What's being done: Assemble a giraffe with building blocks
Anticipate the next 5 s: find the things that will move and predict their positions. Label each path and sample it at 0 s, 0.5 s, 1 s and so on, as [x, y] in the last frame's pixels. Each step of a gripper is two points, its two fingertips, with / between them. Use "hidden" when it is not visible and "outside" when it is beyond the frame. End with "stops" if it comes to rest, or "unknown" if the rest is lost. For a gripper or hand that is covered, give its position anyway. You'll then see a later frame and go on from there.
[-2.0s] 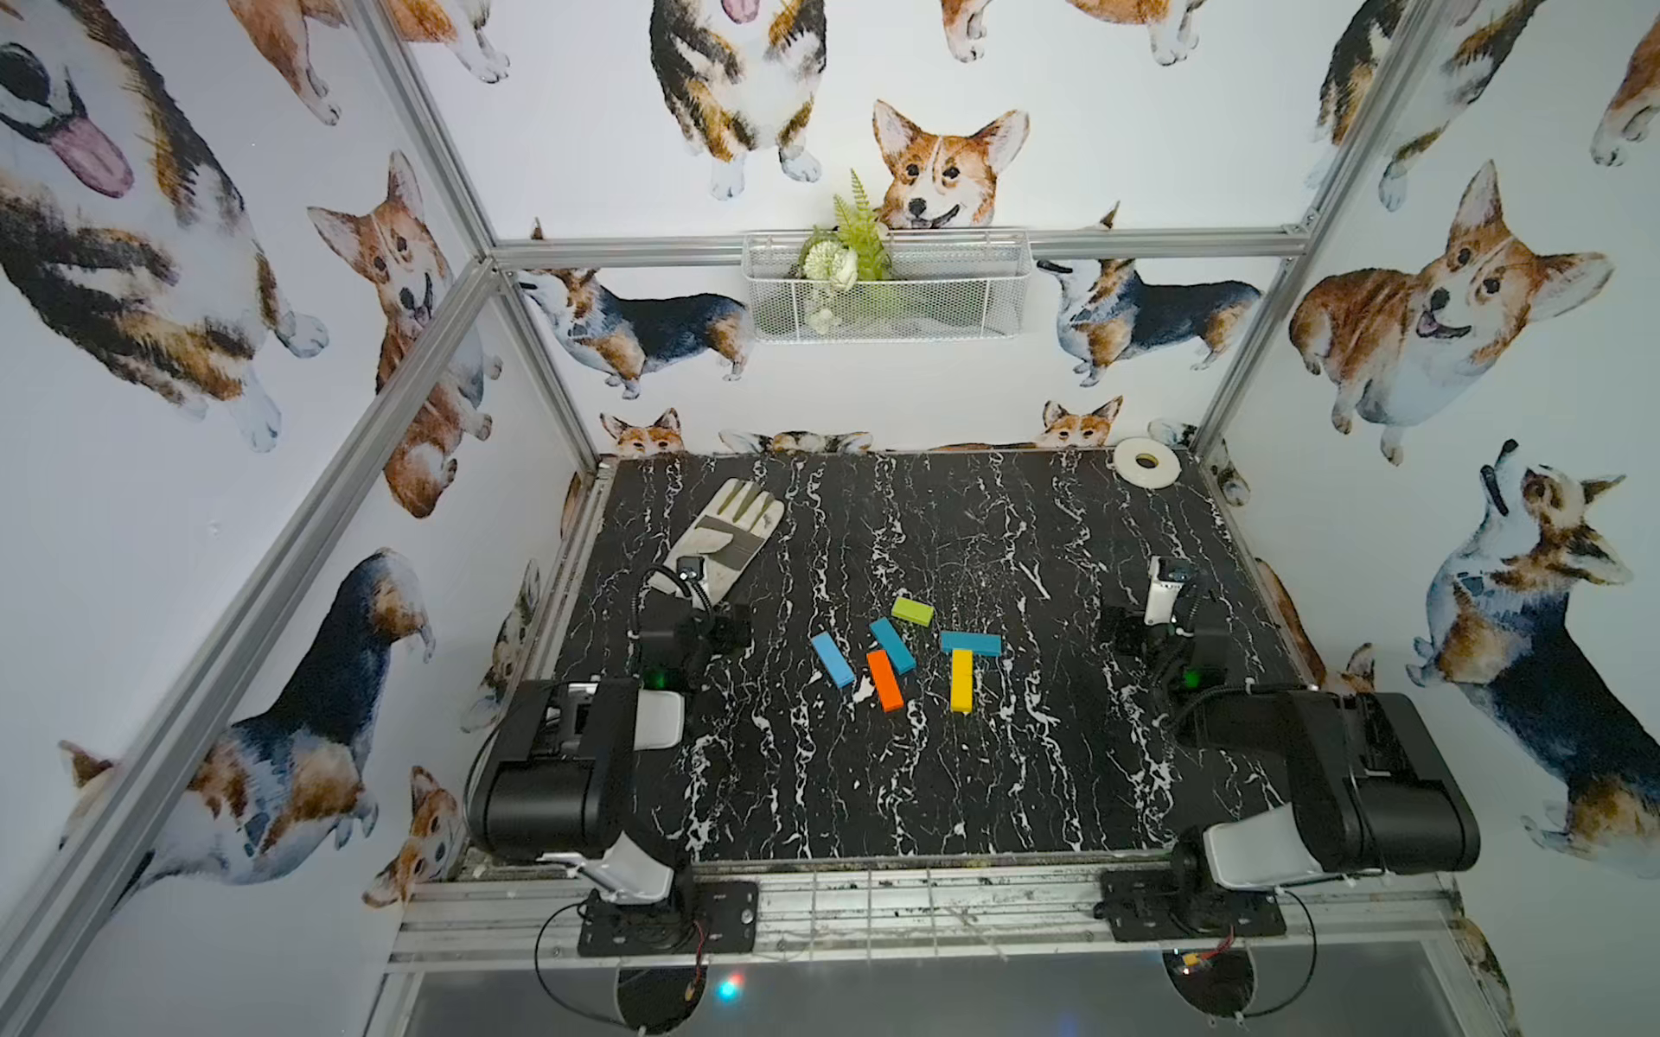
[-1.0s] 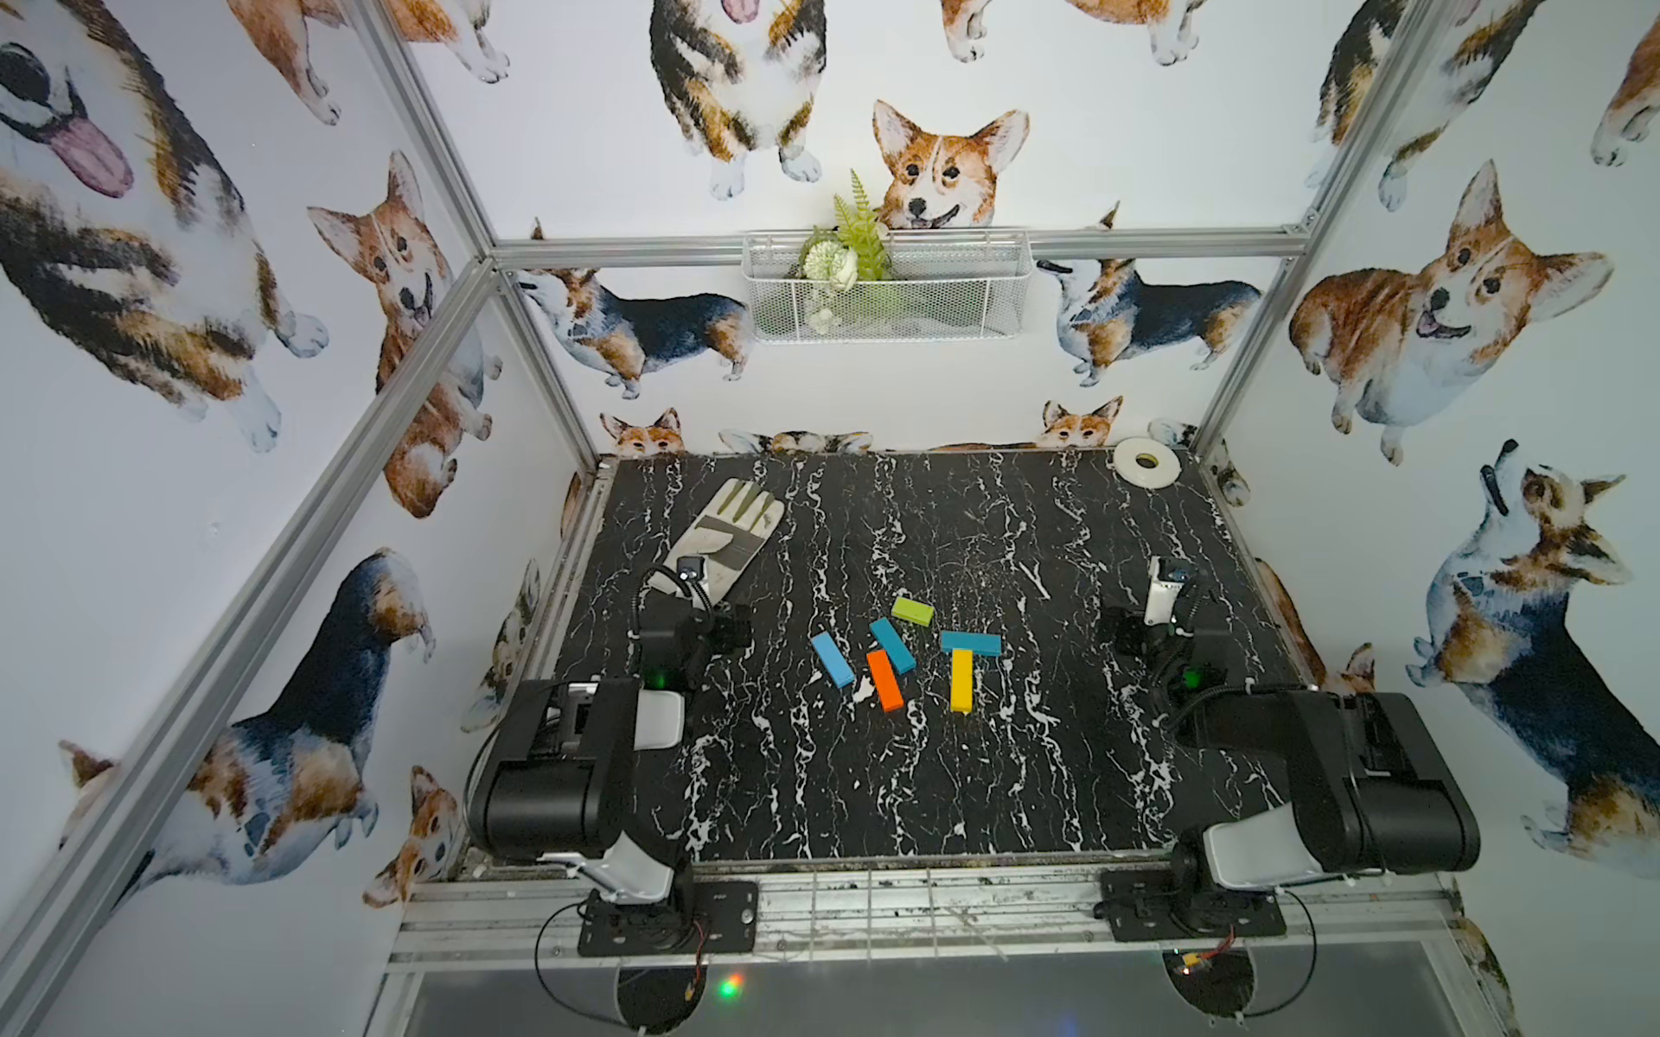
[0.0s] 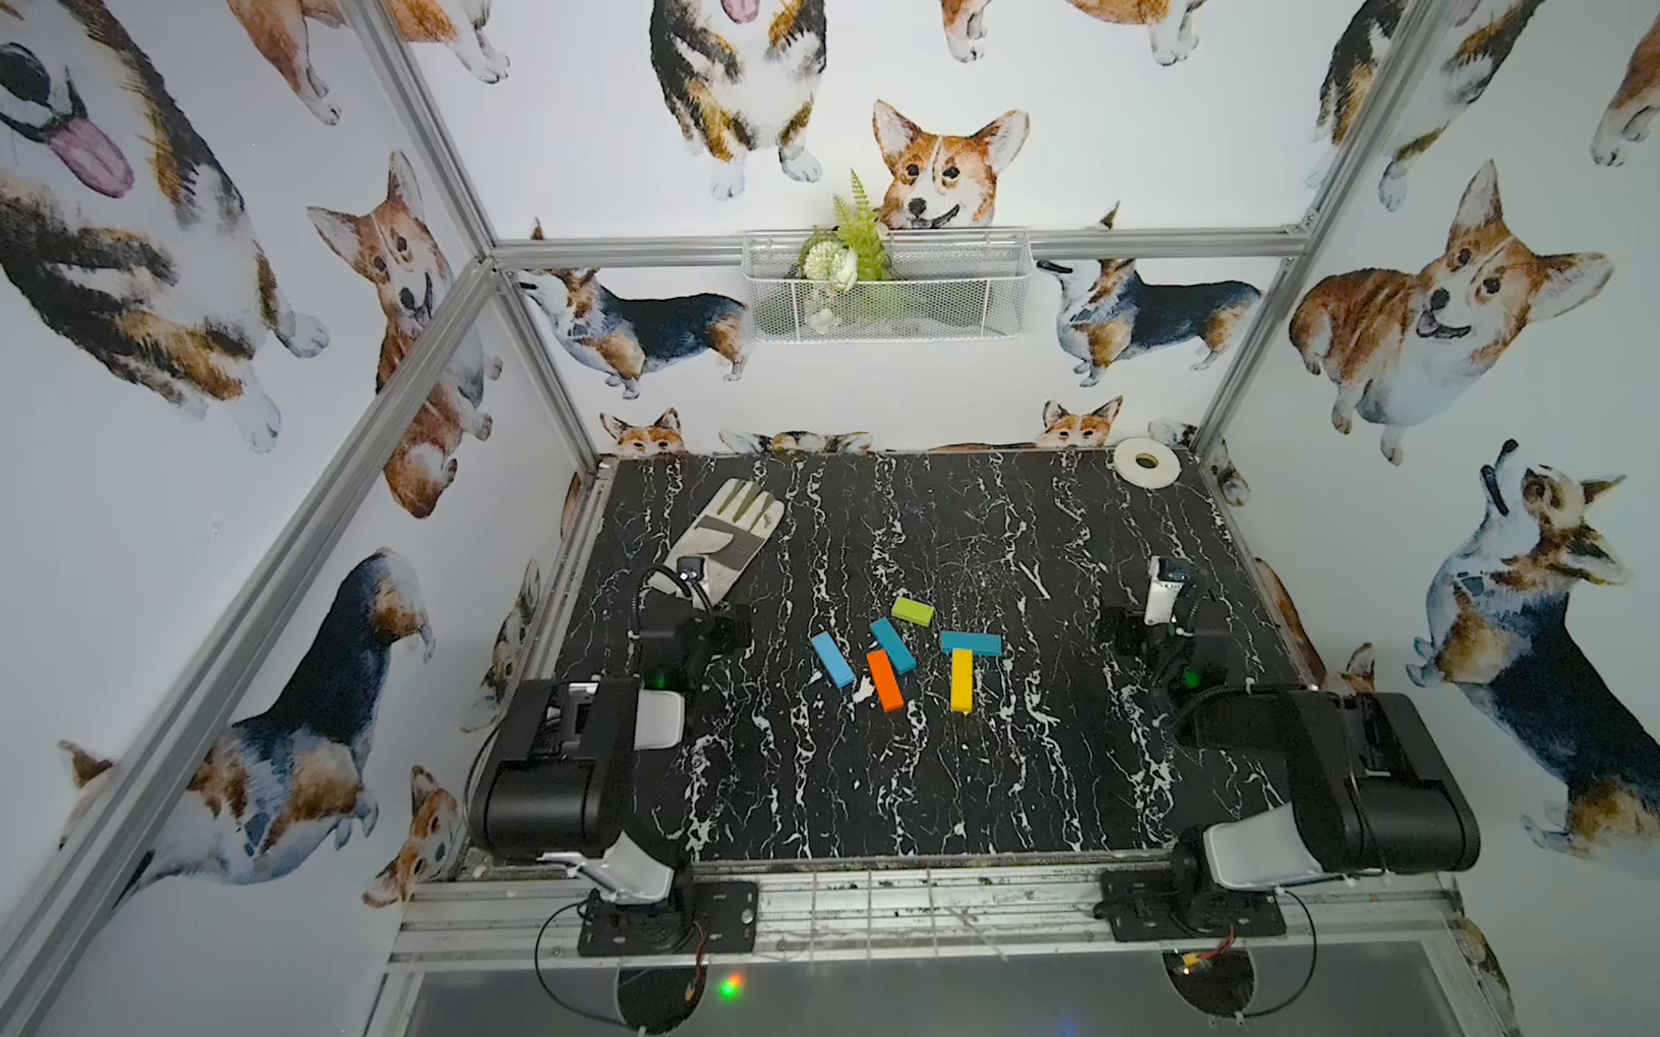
left gripper: [674, 614]/[737, 614] [679, 569]/[745, 569] [680, 556]/[753, 554] [685, 565]/[758, 563] stops
right gripper: [1105, 617]/[1167, 617] [1077, 559]/[1143, 563] [953, 545]/[1018, 544] [906, 548]/[966, 556] [890, 568]/[947, 583] [882, 594]/[939, 608] [882, 607]/[939, 623] [882, 609]/[937, 624] [882, 609]/[936, 625] [881, 603]/[936, 619] [880, 593]/[936, 608]

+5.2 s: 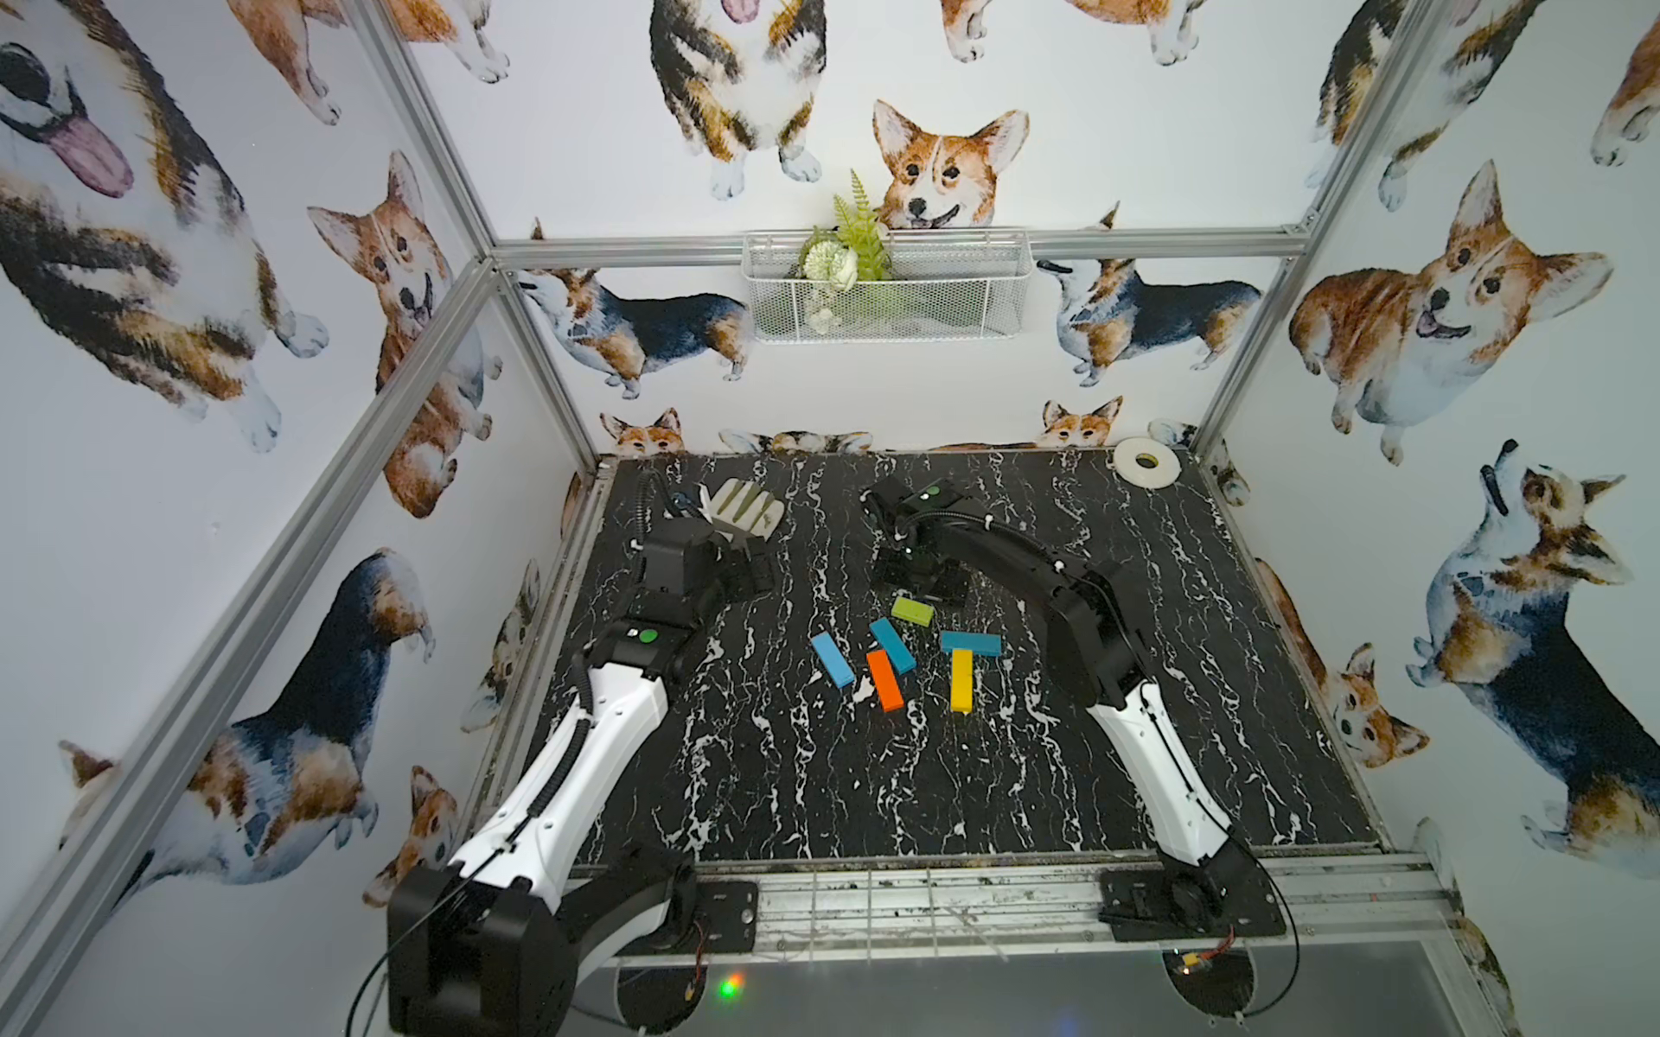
right gripper: [879, 588]/[936, 604] [875, 555]/[934, 580] [869, 546]/[926, 576] [877, 547]/[934, 578] [916, 563]/[960, 591] [942, 534]/[975, 563] [947, 573]/[991, 596] [933, 602]/[988, 615] [883, 597]/[942, 610] [886, 605]/[936, 617] [906, 590]/[946, 599]

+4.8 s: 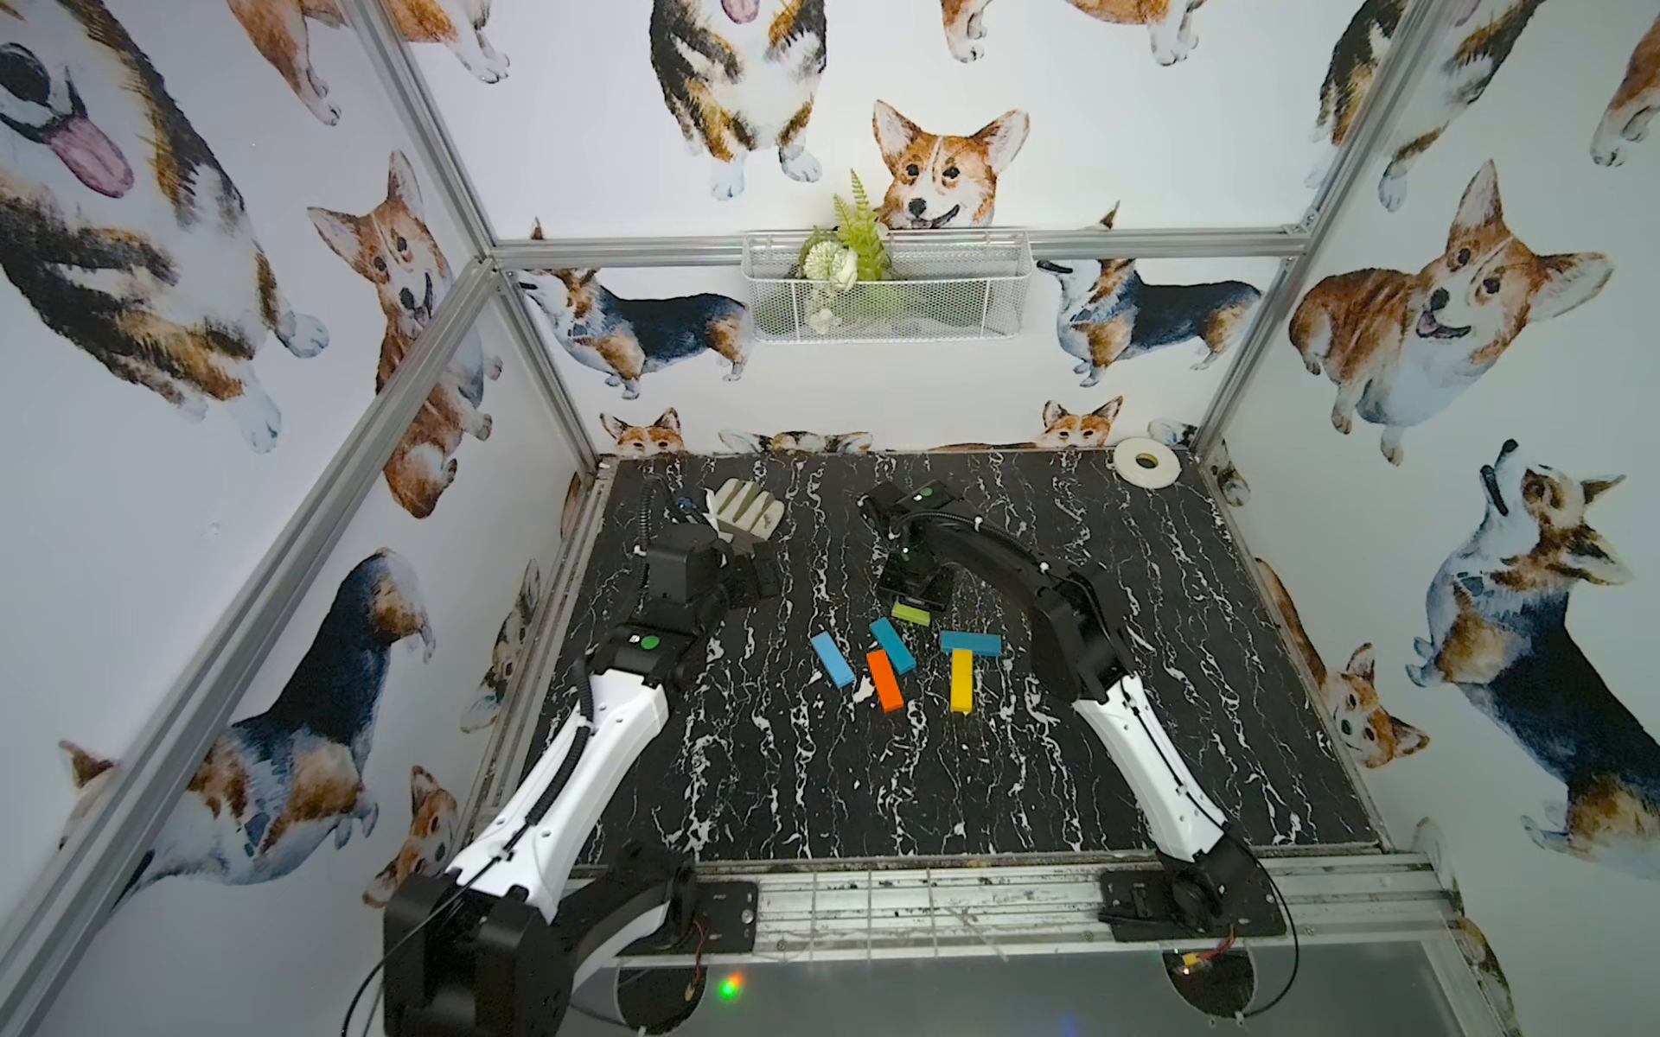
lime green block: [910, 612] [947, 570] [1009, 552] [990, 562] [978, 563] [978, 563] hidden hidden hidden hidden hidden
right gripper: [892, 607]/[931, 617] [926, 565]/[967, 573] [988, 552]/[1030, 552] [971, 560]/[1010, 564] [957, 563]/[999, 565] [948, 555]/[1010, 556] [939, 592]/[1004, 582] [932, 653]/[988, 627] [944, 647]/[987, 624] [960, 639]/[993, 622] [975, 629]/[1011, 624]

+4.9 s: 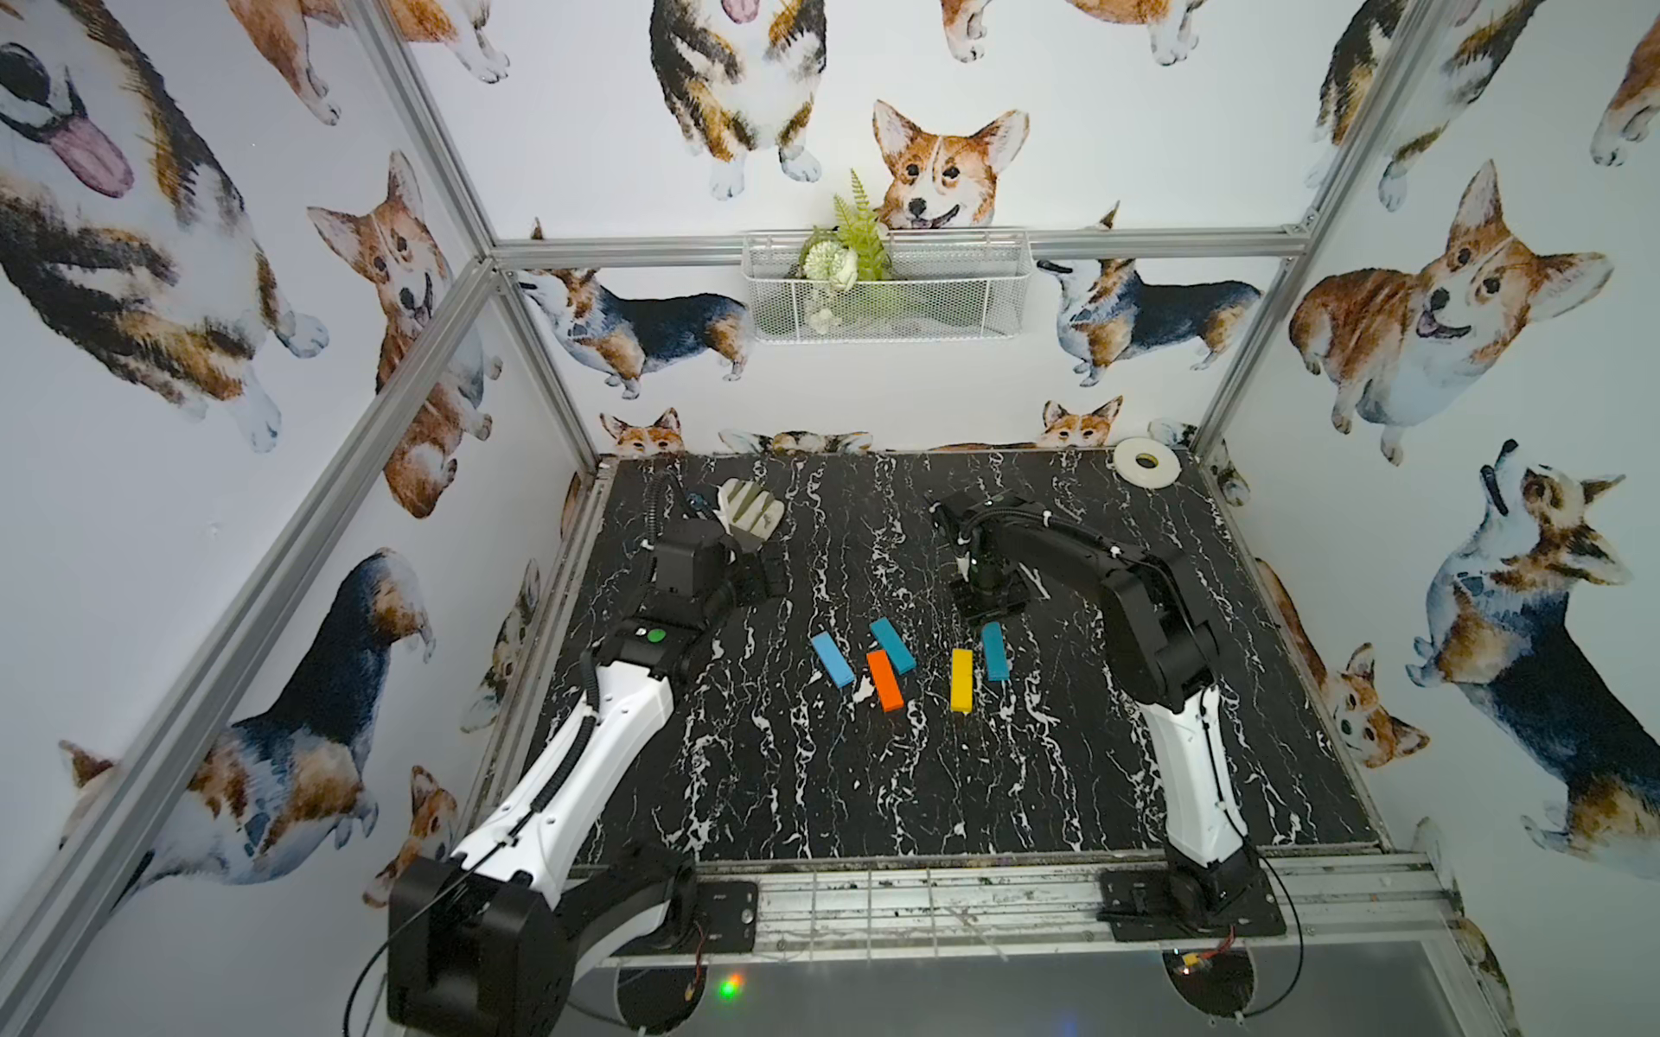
teal block: [996, 651] [999, 653] [996, 649] [991, 630] [993, 621] [993, 610] [991, 604] stops
right gripper: [975, 627]/[1009, 622] [975, 640]/[1022, 638] [982, 640]/[1011, 638] [978, 621]/[1004, 619] [980, 611]/[1006, 610] [980, 600]/[1006, 600] [978, 594]/[1004, 594] [978, 591]/[1004, 591] [978, 589]/[1004, 589] [968, 588]/[1016, 588] [946, 598]/[1005, 598]

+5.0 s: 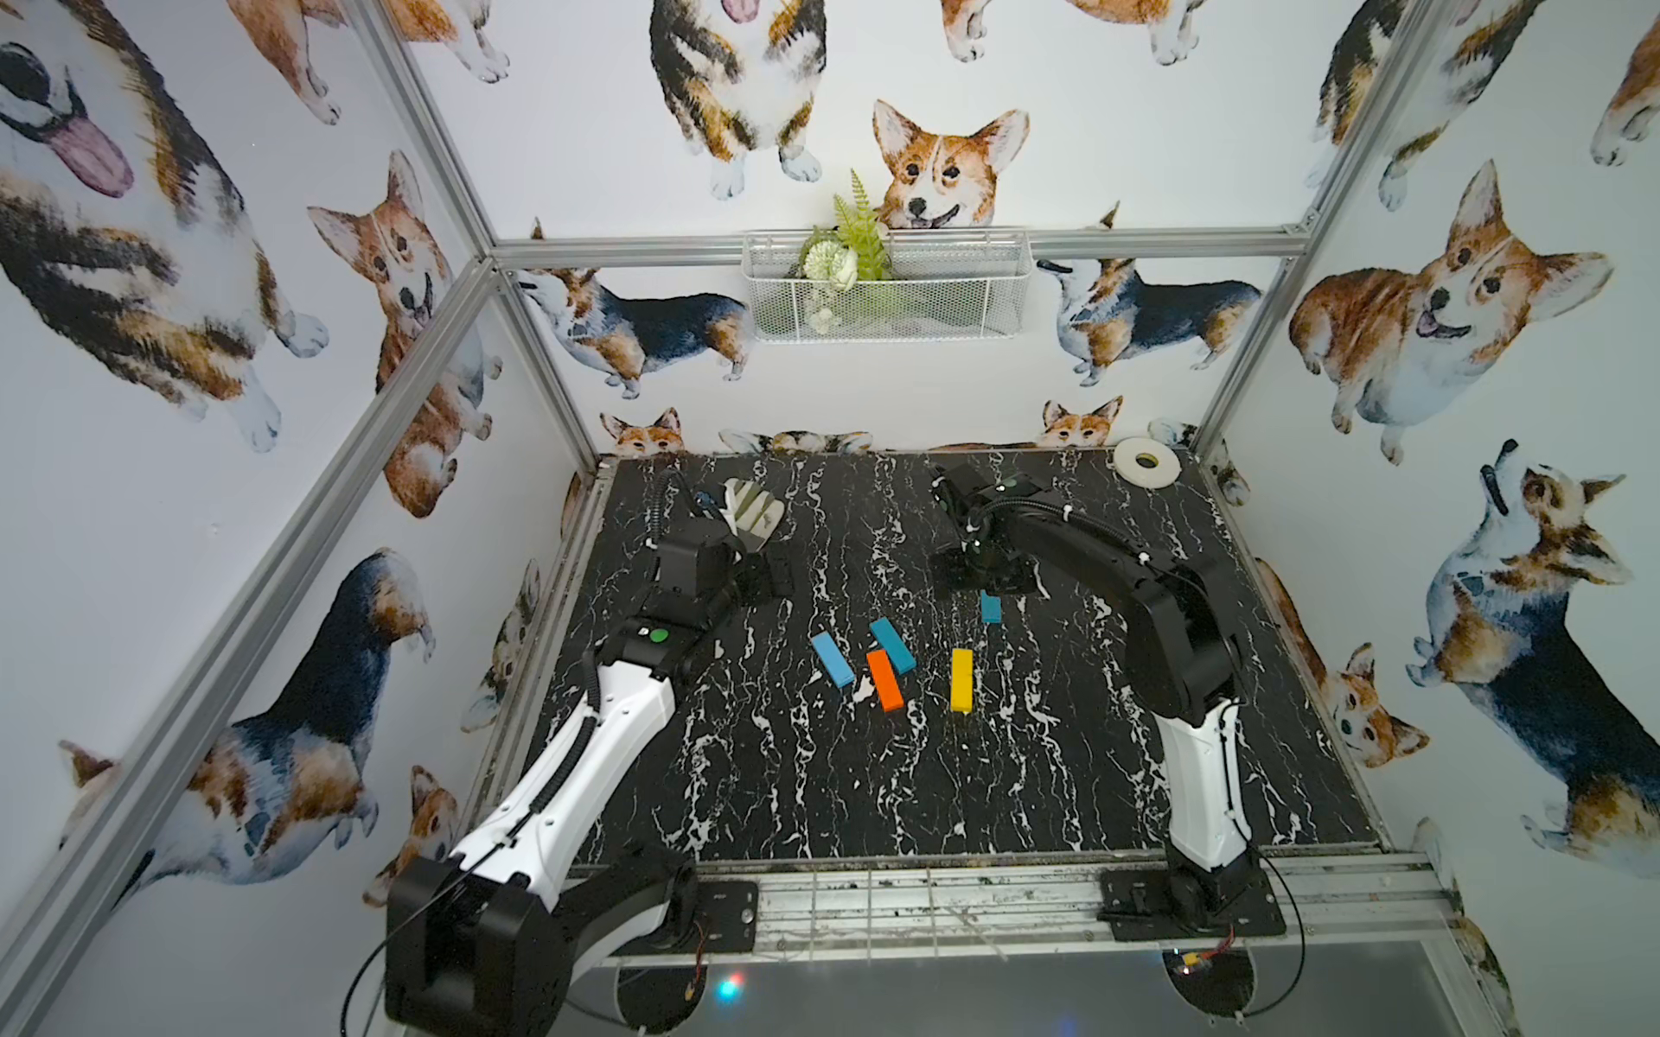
yellow block: [962, 682] [962, 682] [964, 682] [967, 682] [984, 665] [990, 655] stops
right gripper: [947, 594]/[1006, 594] [942, 658]/[988, 658] [949, 668]/[981, 668] [954, 669]/[980, 669] [971, 654]/[997, 654] [977, 644]/[1003, 644] [980, 639]/[1006, 639] [972, 638]/[1017, 638] [934, 631]/[988, 626] [875, 642]/[918, 630] [876, 643]/[901, 632]

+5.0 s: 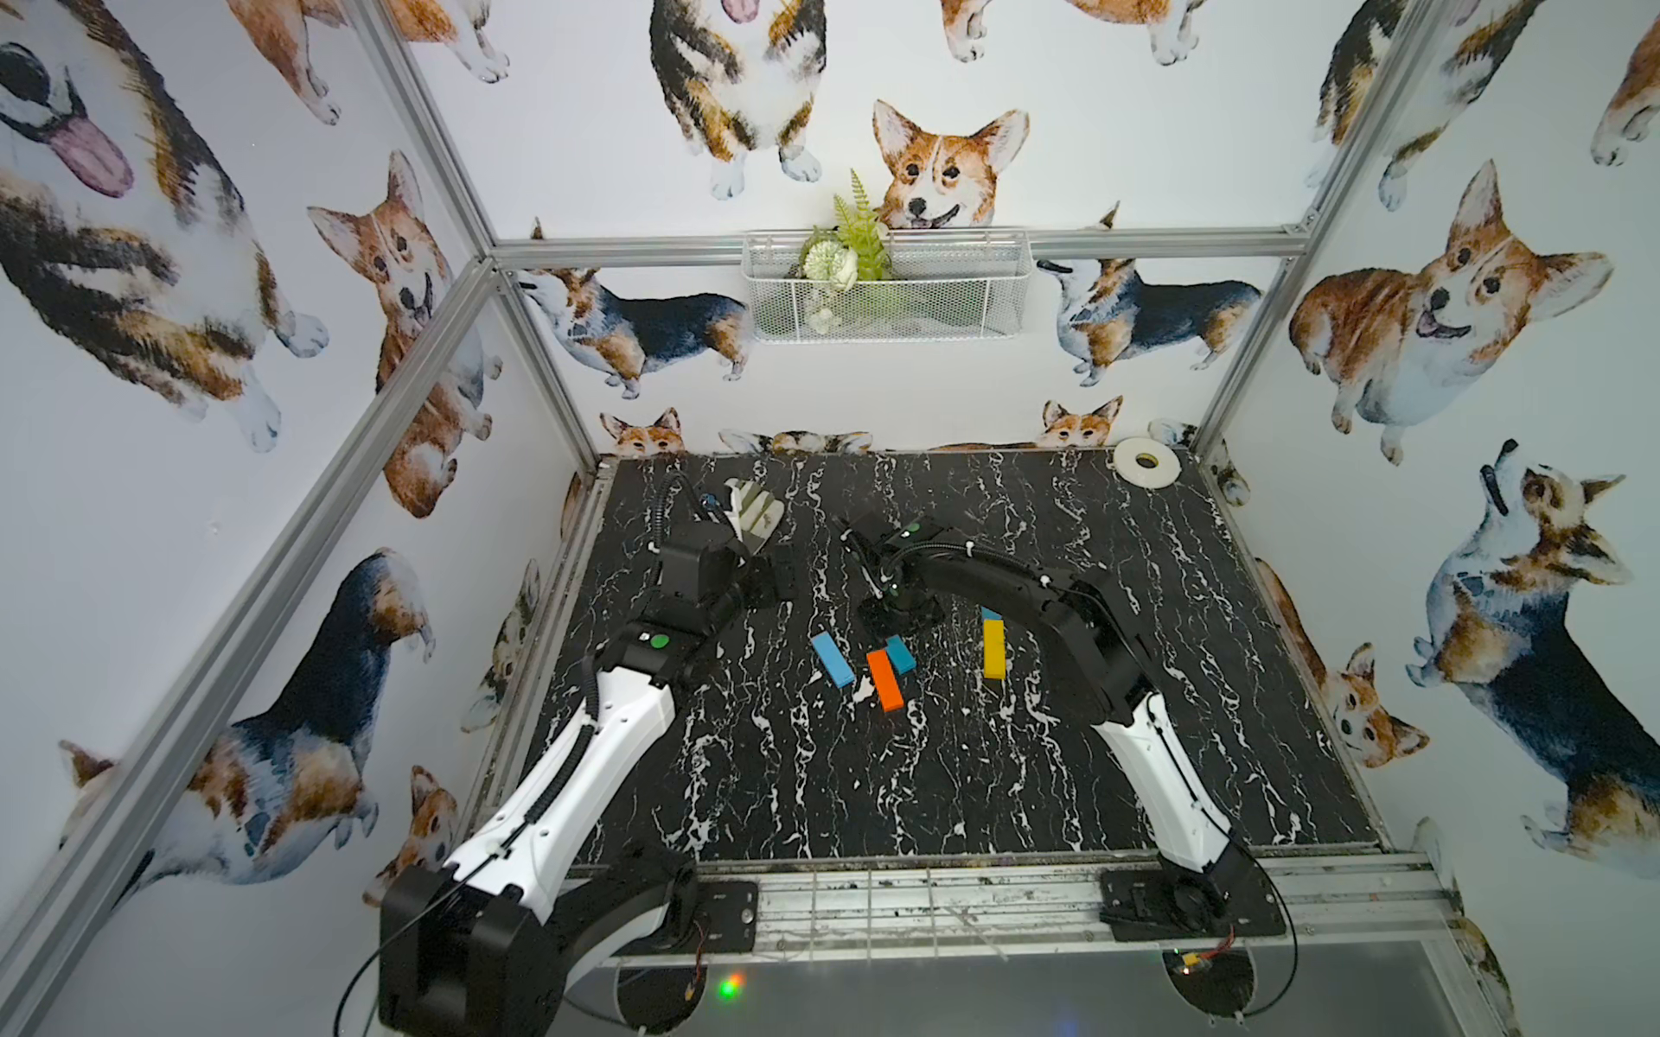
teal block: [892, 646] [915, 650] [1022, 592] [1044, 586] [1056, 653] [1052, 671] [1040, 669] stops
right gripper: [877, 643]/[900, 633] [899, 648]/[923, 637] [1008, 599]/[1034, 588] [1033, 582]/[1055, 592] [1050, 661]/[1062, 646] [1049, 681]/[1055, 661] [1037, 679]/[1043, 659] stops

